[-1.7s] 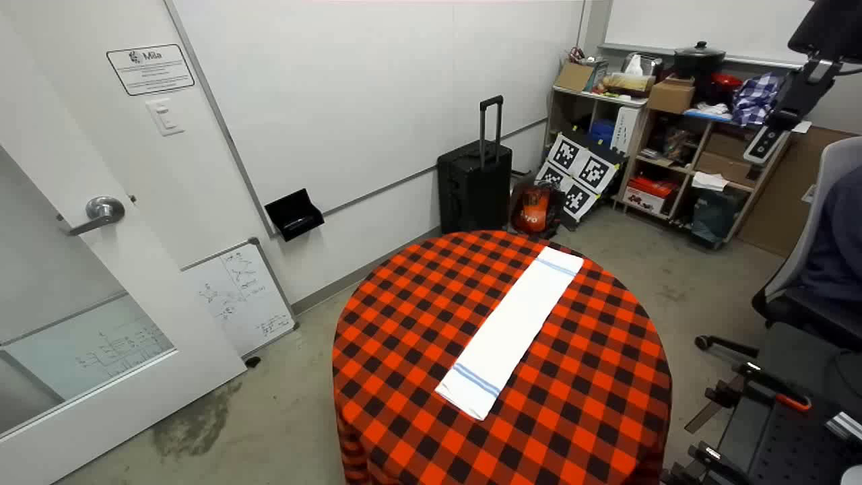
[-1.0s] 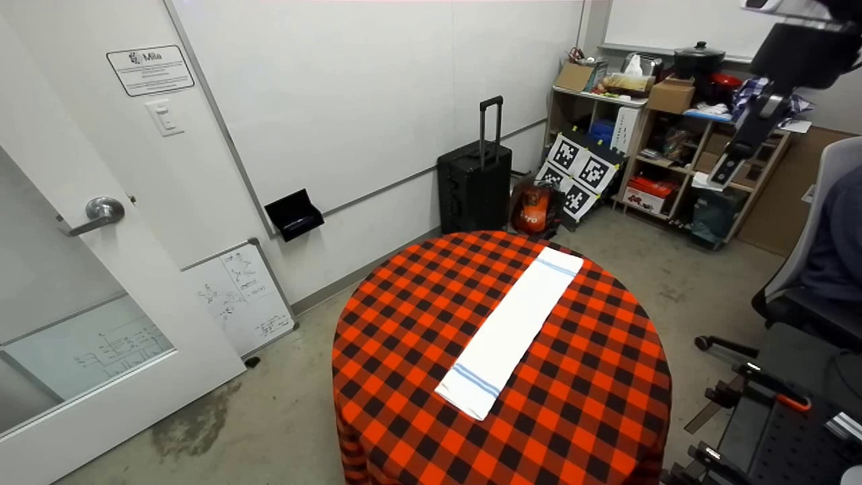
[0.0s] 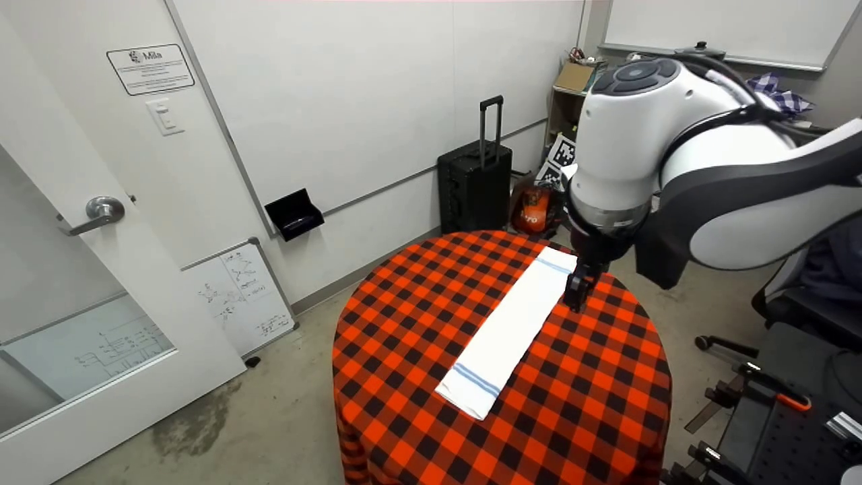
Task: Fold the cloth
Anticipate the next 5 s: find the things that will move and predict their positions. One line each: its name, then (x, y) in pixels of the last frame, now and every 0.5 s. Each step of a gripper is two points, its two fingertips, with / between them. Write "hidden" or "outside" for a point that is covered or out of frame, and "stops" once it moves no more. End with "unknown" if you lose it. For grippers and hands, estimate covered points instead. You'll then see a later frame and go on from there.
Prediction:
gripper: (597, 269)/(574, 307) (553, 287)/(528, 322) (518, 323)/(496, 356) (491, 341)/(470, 373) (477, 361)/(456, 391) (480, 371)/(460, 400) (477, 373)/(456, 402) (473, 377)/(451, 405) (474, 379)/(453, 407) (467, 386)/(457, 399) (464, 392)/(463, 393)

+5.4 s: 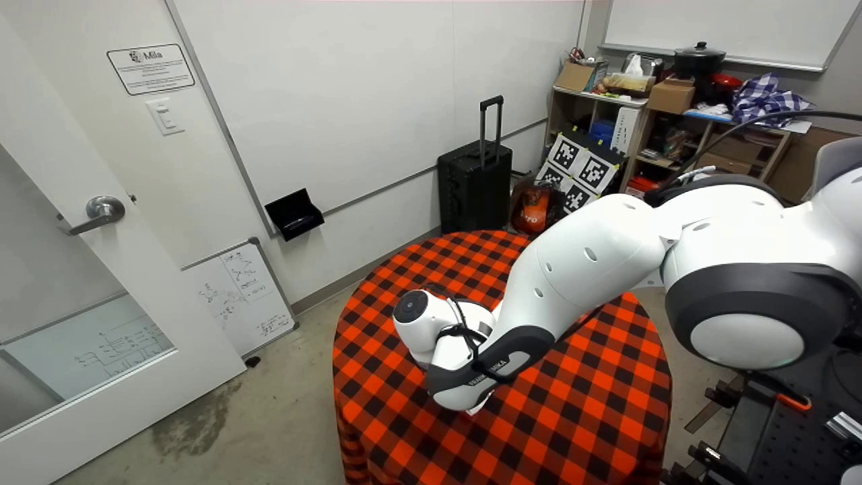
white cloth with blue stripes: (510, 330) (499, 326) (488, 318) (484, 310) (480, 301) (489, 288) (506, 273) (513, 274) (514, 285) (513, 295) (510, 302)
gripper: (456, 386)/(455, 388) (429, 356)/(428, 357) (419, 321)/(418, 322) (411, 277)/(409, 278) (454, 231)/(453, 232) (502, 220)/(501, 221) (528, 184)/(528, 186) (539, 190)/(539, 192) (532, 209)/(532, 210) (528, 226)/(528, 228) (520, 234)/(519, 235)

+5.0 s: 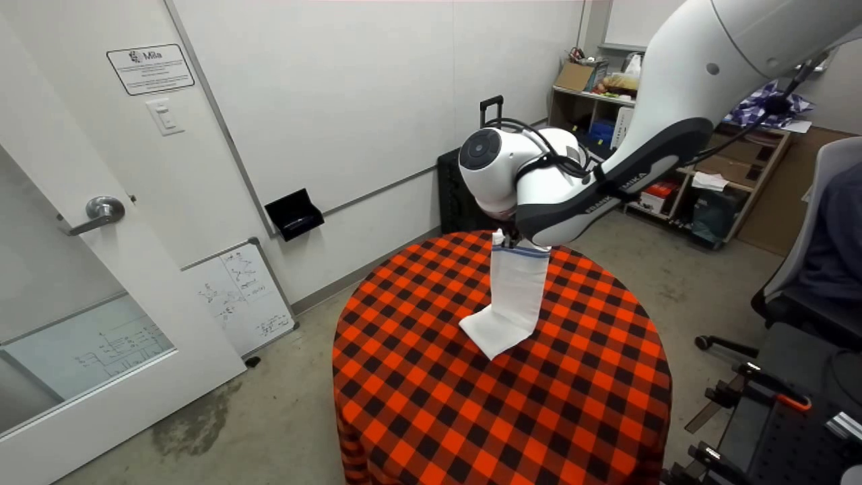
white cloth with blue stripes: (510, 302) (506, 308) (500, 319) stops
gripper: (520, 234)/(519, 235) (510, 252)/(509, 254) (493, 267)/(492, 268) (475, 273)/(473, 274) (479, 294)/(478, 295) (486, 291)/(484, 292) (492, 287)/(491, 287) (499, 279)/(497, 280) (506, 280)/(505, 281) (512, 279)/(511, 280) (514, 280)/(513, 281)

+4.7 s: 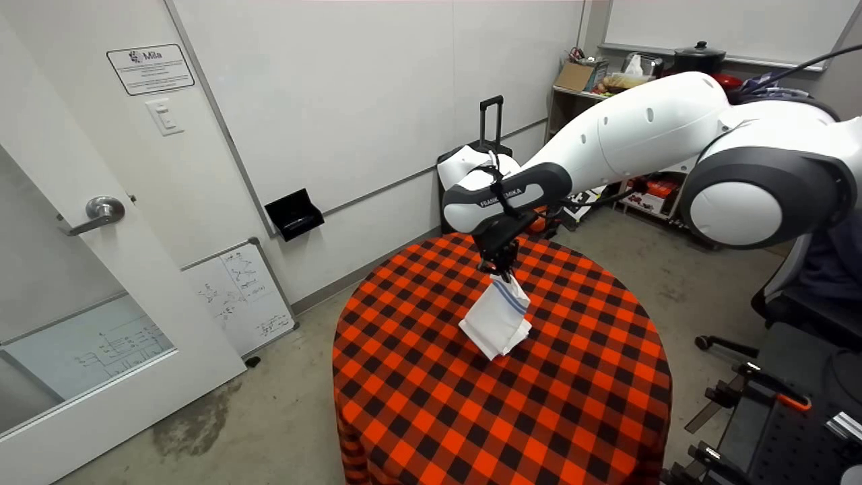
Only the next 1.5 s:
gripper: (513, 279)/(512, 280) (514, 280)/(513, 281) (512, 279)/(511, 280) (489, 282)/(488, 283)

